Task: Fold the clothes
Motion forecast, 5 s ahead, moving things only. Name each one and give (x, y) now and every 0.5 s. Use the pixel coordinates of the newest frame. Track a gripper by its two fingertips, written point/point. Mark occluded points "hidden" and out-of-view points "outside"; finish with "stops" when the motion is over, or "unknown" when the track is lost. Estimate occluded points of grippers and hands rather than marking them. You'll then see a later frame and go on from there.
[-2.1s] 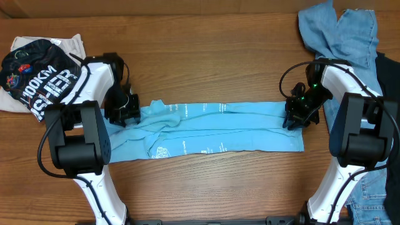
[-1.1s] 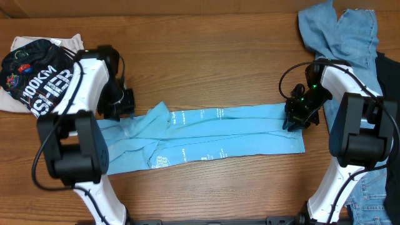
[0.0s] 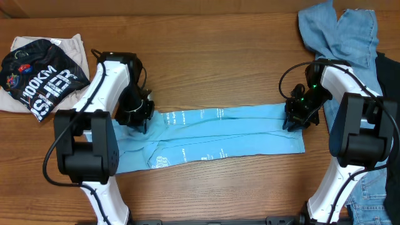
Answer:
light blue t-shirt: (194, 136) (194, 136) (194, 136) (194, 136) (194, 136) (193, 135) (192, 135) (191, 135) (191, 135) (192, 134) (207, 131)
robot's left gripper: (144, 132)/(144, 132) (142, 141)/(142, 141) (141, 164)/(151, 164) (150, 146)/(157, 146) (155, 155)/(166, 154) (153, 148)/(163, 147) (145, 127)/(163, 126) (143, 126)/(161, 125) (143, 125)/(162, 124) (144, 125)/(161, 125) (137, 117)/(155, 115)
robot's right gripper: (284, 129)/(289, 131) (284, 129)/(289, 131) (284, 129)/(289, 131) (284, 129)/(288, 131) (284, 129)/(289, 131) (285, 130)/(288, 131) (297, 103)/(304, 106) (299, 118)/(315, 128) (287, 131)/(296, 137) (289, 134)/(290, 134) (317, 115)/(318, 116)

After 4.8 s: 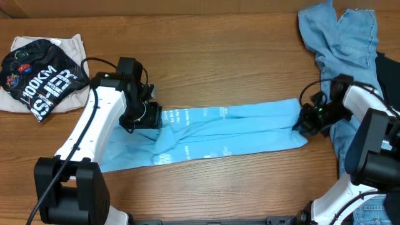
light blue t-shirt: (193, 134) (218, 130) (205, 132) (198, 133) (196, 134) (194, 134) (194, 134) (194, 134) (196, 133) stops
robot's left gripper: (143, 126)/(161, 125) (128, 115)/(147, 112) (127, 115)/(146, 112) (127, 115)/(146, 112) (127, 115)/(146, 112) (127, 115)/(146, 112) (127, 115)/(146, 112) (127, 115)/(146, 112) (127, 115)/(146, 112) (126, 116)/(147, 113) (106, 133)/(133, 123)
robot's right gripper: (296, 129)/(296, 129) (323, 110)/(324, 110) (272, 115)/(273, 115) (243, 119)/(244, 119) (238, 120)/(239, 120) (223, 126)/(232, 123) (248, 113)/(257, 112) (243, 115)/(252, 114) (225, 113)/(233, 112) (226, 104)/(234, 103) (253, 90)/(263, 89)

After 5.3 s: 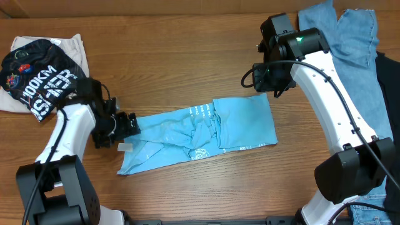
light blue t-shirt: (198, 131) (199, 131) (200, 131) (173, 129) (131, 124) (105, 121) (123, 122) (140, 123) (143, 124) stops
robot's left gripper: (115, 141)/(140, 132) (125, 146)/(142, 139) (141, 139)/(142, 139) (104, 127)/(105, 127) (69, 116)/(70, 116) (48, 106)/(49, 105) (101, 87)/(103, 87) (135, 90)/(137, 90) (138, 98)/(140, 98) (147, 102)/(150, 101) (156, 97)/(166, 96)
robot's right gripper: (258, 88)/(269, 87) (258, 88)/(269, 87) (259, 88)/(269, 88) (270, 86)/(281, 87) (277, 85)/(288, 86) (274, 91)/(285, 92) (273, 94)/(284, 95) stops

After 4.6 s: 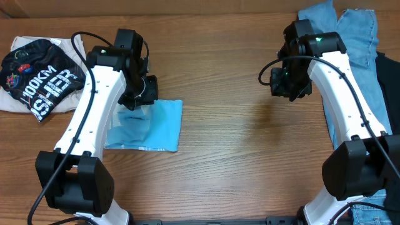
robot's left gripper: (146, 102)/(153, 101) (150, 98)/(160, 97) (101, 100)/(111, 95) (101, 108)/(112, 104) (106, 115)/(116, 111) stops
robot's right gripper: (273, 95)/(284, 95) (265, 95)/(276, 96) (199, 103)/(209, 100) (143, 129)/(155, 123) (134, 127)/(149, 120) (139, 128)/(147, 124) (130, 128)/(140, 125) (140, 132)/(140, 132) (173, 132)/(173, 132) (186, 146)/(186, 146) (176, 161)/(182, 159)

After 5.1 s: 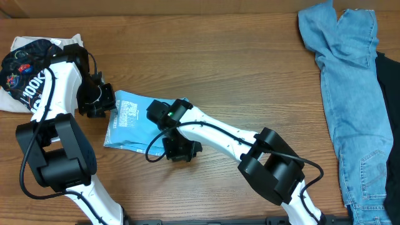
light blue t-shirt: (146, 124) (146, 125) (145, 126) (140, 127) (139, 128) (139, 128) (139, 128) (140, 133) (148, 138) (169, 134) (176, 130)
robot's left gripper: (106, 116)/(117, 112) (107, 100)/(118, 95) (129, 115)/(140, 112) (121, 138)/(133, 134) (121, 144)/(133, 139) (123, 148)/(132, 144) (110, 114)/(123, 109) (115, 130)/(126, 126) (125, 150)/(132, 147) (142, 149)/(148, 146) (130, 99)/(146, 95)
robot's right gripper: (181, 160)/(187, 158) (193, 136)/(198, 135) (174, 131)/(177, 130) (176, 143)/(179, 142) (182, 148)/(183, 147) (203, 119)/(205, 118) (173, 128)/(175, 127) (163, 149)/(164, 149) (179, 135)/(181, 134) (200, 114)/(202, 114) (209, 88)/(211, 88)

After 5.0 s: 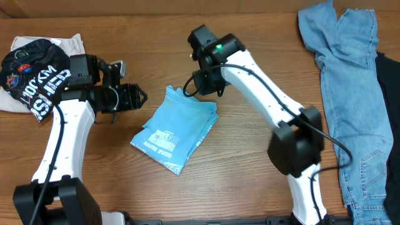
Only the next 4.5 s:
light blue t-shirt: (176, 130) (176, 130) (176, 131) (177, 132) (159, 117) (97, 92) (65, 76) (51, 68) (47, 73) (45, 76)
robot's left gripper: (130, 99)/(146, 95) (148, 88)/(166, 86) (171, 98)/(184, 98) (180, 105)/(181, 105) (154, 91)/(155, 91) (79, 69)/(81, 69) (50, 48)/(51, 48) (14, 52)/(15, 51) (11, 64)/(12, 64) outside/(20, 59)
robot's right gripper: (209, 88)/(211, 88) (227, 84)/(230, 83) (229, 87)/(232, 86) (241, 83)/(245, 82) (265, 76)/(268, 76) (304, 72)/(308, 72) (305, 74)/(309, 75) (304, 75)/(308, 75) stops

